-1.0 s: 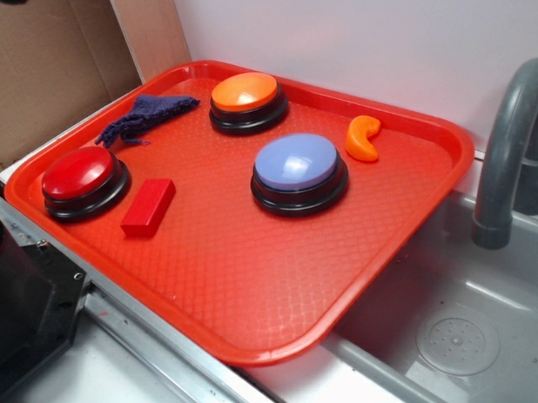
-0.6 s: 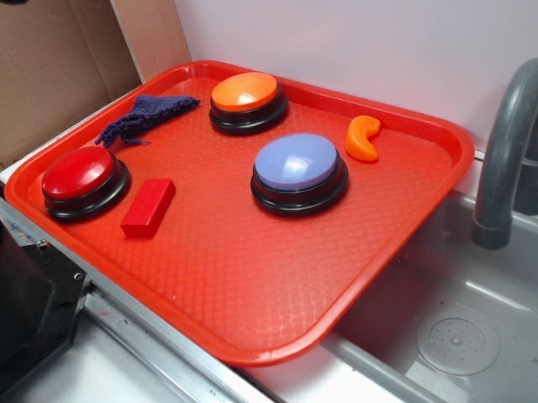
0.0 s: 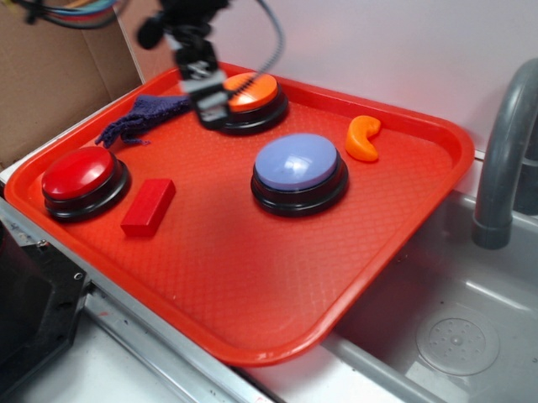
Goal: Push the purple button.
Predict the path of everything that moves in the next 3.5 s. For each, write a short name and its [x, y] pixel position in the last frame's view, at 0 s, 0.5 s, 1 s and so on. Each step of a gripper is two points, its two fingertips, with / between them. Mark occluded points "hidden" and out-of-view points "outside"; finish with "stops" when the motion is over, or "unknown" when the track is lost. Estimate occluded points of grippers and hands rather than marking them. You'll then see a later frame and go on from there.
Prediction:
robot's right gripper: [213, 77]/[229, 110] [286, 114]/[301, 153] [297, 133]/[314, 174] [266, 154]/[279, 200] [261, 127]/[276, 171] [249, 75]/[267, 112] [269, 92]/[284, 133] [213, 46]/[226, 82]

